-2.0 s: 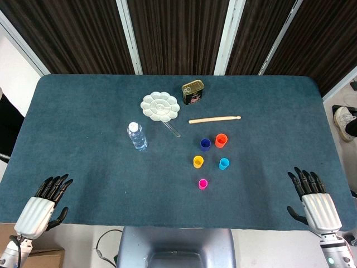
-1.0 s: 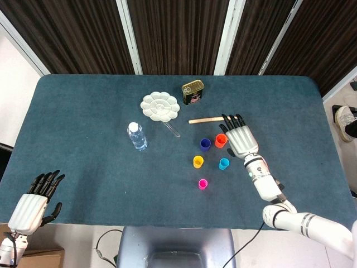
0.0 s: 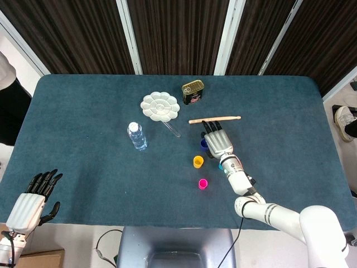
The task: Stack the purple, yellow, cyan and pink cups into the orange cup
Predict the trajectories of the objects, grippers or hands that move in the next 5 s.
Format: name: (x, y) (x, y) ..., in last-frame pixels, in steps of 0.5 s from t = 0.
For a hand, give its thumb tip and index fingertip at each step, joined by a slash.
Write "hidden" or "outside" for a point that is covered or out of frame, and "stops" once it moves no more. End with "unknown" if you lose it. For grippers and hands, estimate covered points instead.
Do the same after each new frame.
purple cup: (205, 145) (205, 138) (225, 131) (222, 136) hidden (221, 140) (221, 140) (221, 140) (221, 140) hidden hidden
yellow cup: (198, 162) (198, 162) (198, 162) (198, 162) (198, 162) (198, 162) (197, 160) (222, 131) (222, 136) (222, 138) (221, 139)
right robot hand: (206, 150)/(202, 135) (205, 143)/(204, 129) (226, 137)/(225, 122) (225, 141)/(221, 126) (213, 157)/(204, 133) (204, 166)/(197, 149) (199, 165)/(195, 151) (224, 137)/(222, 123) (224, 141)/(222, 127) (221, 153)/(215, 132) (228, 171)/(218, 152)

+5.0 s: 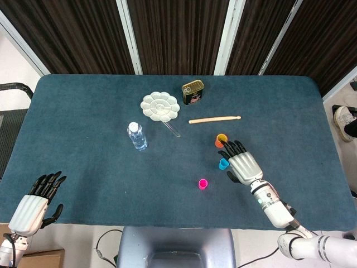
cyan cup: (224, 164) (224, 164) (223, 162) (224, 136) (224, 135) (221, 139) stops
pink cup: (202, 184) (202, 184) (202, 184) (202, 184) (202, 184) (202, 184) (202, 184) (202, 184) (209, 164) (220, 137) (223, 136)
right robot hand: (228, 171)/(218, 152) (228, 169)/(221, 153) (225, 167)/(221, 154) (226, 141)/(225, 126) (225, 141)/(224, 125) (219, 151)/(214, 125) (208, 192)/(196, 173) (206, 189)/(199, 176) (211, 169)/(208, 156) (222, 143)/(221, 129) (226, 141)/(224, 125)

